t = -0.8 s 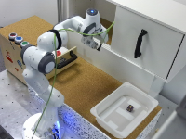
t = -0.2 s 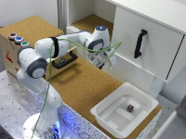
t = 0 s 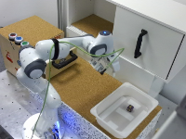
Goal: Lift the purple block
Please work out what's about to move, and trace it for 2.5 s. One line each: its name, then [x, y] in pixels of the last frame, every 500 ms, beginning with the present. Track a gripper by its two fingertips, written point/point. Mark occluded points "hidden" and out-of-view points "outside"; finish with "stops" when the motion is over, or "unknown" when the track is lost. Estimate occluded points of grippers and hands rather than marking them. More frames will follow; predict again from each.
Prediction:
gripper: [114, 72]/[108, 66] [121, 85]/[116, 78] [127, 99]/[123, 90] [128, 105]/[128, 96] [129, 104]/[131, 95] [128, 106]/[132, 98]

